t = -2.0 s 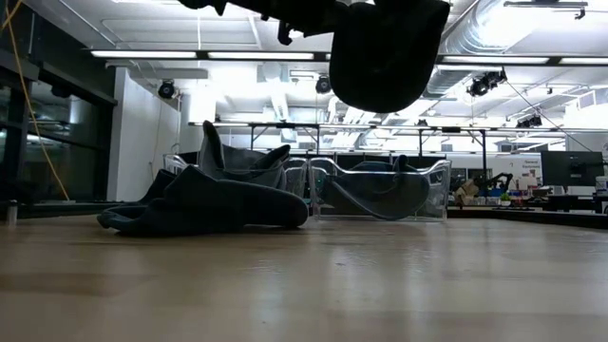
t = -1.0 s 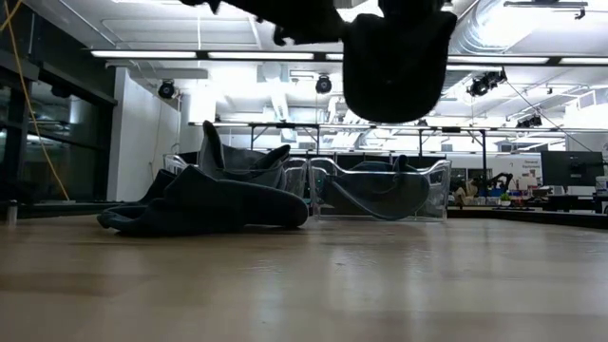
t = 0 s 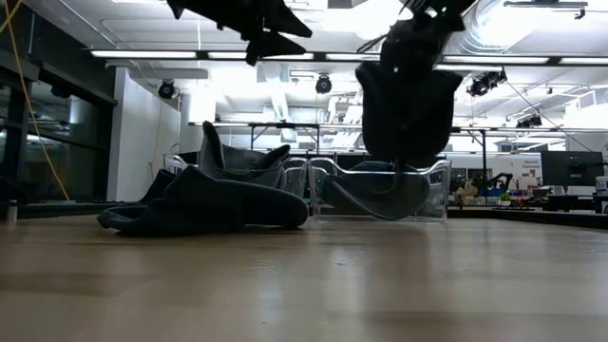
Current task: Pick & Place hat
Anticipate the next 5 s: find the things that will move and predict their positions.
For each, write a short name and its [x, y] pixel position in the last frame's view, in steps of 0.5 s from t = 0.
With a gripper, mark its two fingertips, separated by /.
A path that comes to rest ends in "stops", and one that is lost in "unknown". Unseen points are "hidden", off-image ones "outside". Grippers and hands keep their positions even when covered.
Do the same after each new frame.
black cap: [408, 111] [390, 118] [373, 120] [370, 126] [379, 145] [377, 160] [373, 167] [373, 171] [374, 174] stops
robot's left gripper: [304, 52]/[310, 37] [298, 57]/[303, 39] [266, 48]/[270, 30] [247, 46]/[249, 22] [246, 52]/[247, 28] [246, 53]/[247, 29] stops
robot's right gripper: [395, 107]/[395, 107] [380, 118]/[380, 118] [364, 100]/[364, 100] [368, 112]/[368, 112] [371, 135]/[371, 135] [369, 158]/[369, 158] [365, 171]/[365, 171] [362, 172]/[362, 172] [370, 188]/[370, 188] [372, 193]/[371, 193] [378, 185]/[372, 181]

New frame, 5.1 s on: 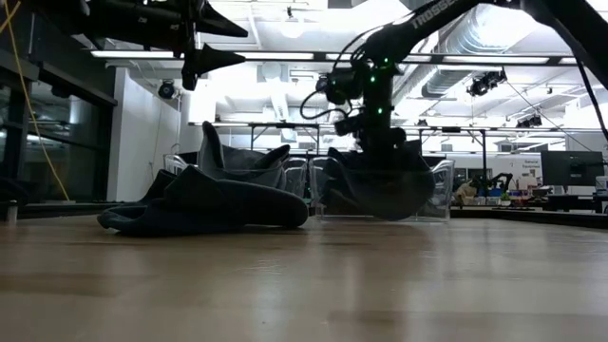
robot's left gripper: [245, 57]/[247, 34] [245, 57]/[247, 34] [242, 67]/[246, 45] [242, 67]/[246, 44] [232, 78]/[241, 54] [202, 86]/[217, 59] [204, 119]/[227, 88] [187, 129]/[215, 116] [159, 172]/[187, 169] [160, 196]/[188, 200] [182, 199]/[199, 202]
robot's right gripper: [378, 180]/[372, 175] [370, 146]/[367, 144] [348, 83]/[348, 94] [343, 57]/[339, 73] [347, 59]/[340, 74] [355, 56]/[343, 71] [356, 44]/[341, 62] [359, 36]/[342, 57] stops

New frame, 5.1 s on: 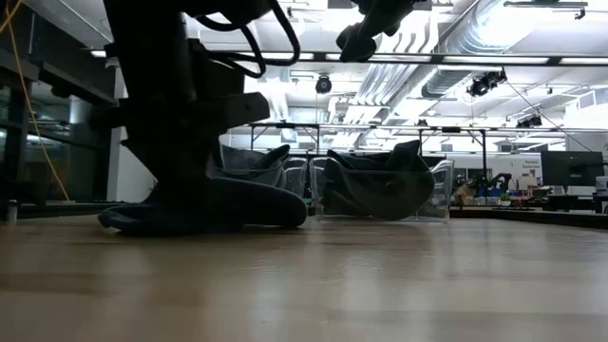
dark navy cap: [200, 202] [197, 204] [201, 204] [185, 202] [188, 201] [253, 201] [283, 201] [290, 199] [297, 198] [304, 195] [312, 193]
robot's left gripper: [186, 202]/[195, 203] [182, 212]/[182, 212] [170, 220]/[170, 220] [119, 201]/[118, 201] [106, 182]/[105, 182] [179, 179]/[178, 180] [209, 176]/[208, 176] [215, 174]/[215, 174] [227, 170]/[226, 170] [245, 163]/[244, 163] [249, 162]/[248, 163]
robot's right gripper: [360, 38]/[343, 58] [370, 42]/[353, 62] [394, 12]/[370, 43] [375, 16]/[354, 44] [353, 63]/[337, 96] [362, 93]/[343, 130] [358, 151]/[356, 183] [351, 171]/[350, 202] [342, 162]/[338, 196] [350, 184]/[347, 215] [353, 199]/[353, 201]

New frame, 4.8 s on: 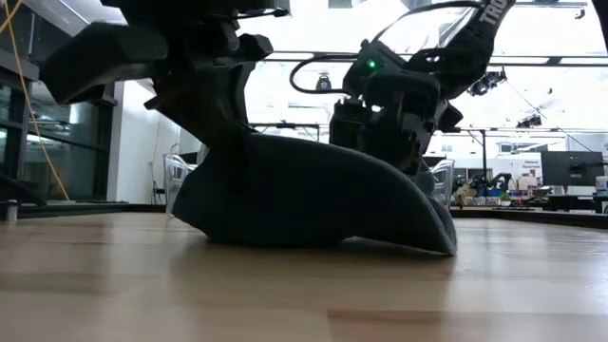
dark navy cap: [309, 194] [318, 191] [323, 185] [319, 157] [330, 98] [342, 40] [361, 6] [374, 1] [383, 1] [393, 2] [382, 48]
robot's left gripper: [246, 163]/[245, 164] [253, 158]/[245, 165] [216, 102]/[205, 106] [135, 71]/[144, 69] [153, 82]/[178, 69] [194, 80]/[220, 68] [225, 78]/[249, 73] [189, 91]/[210, 80] [171, 120]/[190, 107] [161, 112]/[176, 96] [155, 92]/[166, 78]
robot's right gripper: [351, 195]/[350, 206] [359, 202]/[358, 203] [362, 211]/[362, 211] [352, 163]/[352, 164] [352, 127]/[352, 127] [367, 51]/[367, 52] [386, 10]/[386, 10] outside outside outside [396, 30]/[396, 30]

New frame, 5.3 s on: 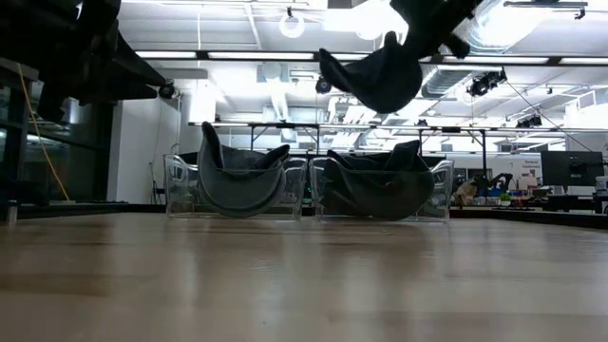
dark navy cap: [375, 76] [376, 107] [379, 130] [379, 144] [377, 168] stops
robot's right gripper: [395, 63]/[395, 63] [398, 96]/[398, 97] [402, 118]/[403, 118] [400, 135]/[400, 135] [399, 160]/[399, 160] [400, 168]/[401, 168] [399, 166]/[403, 169] [396, 163]/[407, 172] [413, 145]/[424, 154] [408, 101]/[412, 106] [388, 89]/[388, 89]

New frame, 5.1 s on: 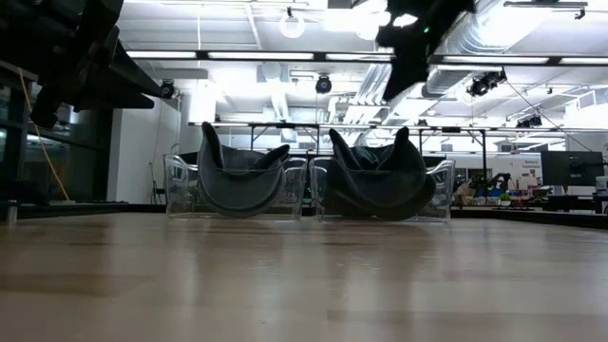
robot's left gripper: [154, 100]/[162, 91] [154, 100]/[162, 91] [153, 103]/[161, 93] [153, 103]/[161, 94] [153, 103]/[161, 94] [153, 103]/[161, 94] [155, 98]/[163, 88] [177, 77]/[186, 68] [273, 37]/[275, 25] [222, 57]/[222, 46] [183, 72]/[182, 61]
robot's right gripper: [383, 99]/[384, 99] [373, 146]/[373, 146] [368, 175]/[368, 175] [368, 202]/[368, 202] [371, 203]/[371, 203] [372, 176]/[372, 176] [368, 109]/[368, 109] [378, 41]/[378, 41] [385, 36]/[385, 36] [411, 20]/[411, 20] [415, 11]/[415, 11]

